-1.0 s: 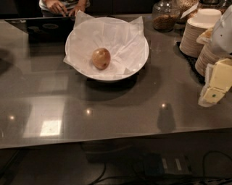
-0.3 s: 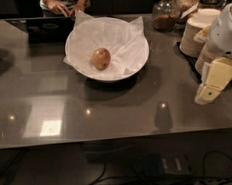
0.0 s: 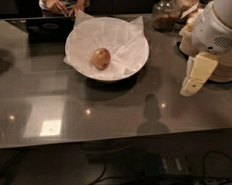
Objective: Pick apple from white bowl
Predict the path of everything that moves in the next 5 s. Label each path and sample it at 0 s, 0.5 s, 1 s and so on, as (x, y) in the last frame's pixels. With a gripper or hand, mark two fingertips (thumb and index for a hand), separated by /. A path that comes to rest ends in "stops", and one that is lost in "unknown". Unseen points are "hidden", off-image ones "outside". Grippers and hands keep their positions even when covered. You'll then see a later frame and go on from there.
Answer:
robot gripper: (184, 94)/(180, 33) (164, 83)/(158, 27) (155, 78)/(148, 23) (142, 70)/(133, 18) (134, 66)/(124, 16) (130, 65)/(119, 16) (124, 64)/(115, 16) (118, 62)/(111, 19) (114, 61)/(108, 25) (108, 62)/(103, 32) (105, 65)/(99, 38)
human hand on the left: (68, 13)/(67, 17) (67, 13)/(66, 17) (70, 13)/(67, 17) (65, 11)/(64, 16) outside outside outside outside (43, 10)/(40, 15) (56, 11)/(56, 16) (59, 12)/(59, 17)
human hand on the right: (69, 16)/(75, 16) (69, 16)/(75, 16) (70, 16)/(75, 16) (69, 16)/(76, 16) (67, 9)/(69, 11) (65, 1)/(62, 5) outside (90, 4)/(89, 7) (79, 10)/(82, 13) (73, 14)/(79, 16) (71, 16)/(78, 17)

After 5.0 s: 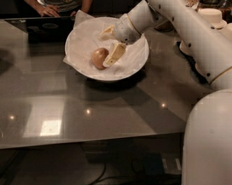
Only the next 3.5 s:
red-yellow apple: (101, 59) (101, 59) (101, 59) (101, 58) (100, 58) (101, 57) (104, 51) (107, 46)
robot gripper: (105, 65)/(99, 38) (105, 70)/(98, 42) (104, 72)/(96, 45) (101, 69)/(96, 50) (100, 68)/(95, 52) (101, 67)/(96, 50) (104, 62)/(99, 44) (107, 57)/(103, 38)
human hand on the right: (71, 16)/(78, 17) (69, 16)/(77, 17) (69, 16)/(77, 17) (69, 16)/(77, 17) (69, 16)/(77, 17) (69, 16)/(77, 17) (54, 14)/(57, 16) (39, 12)/(38, 15)

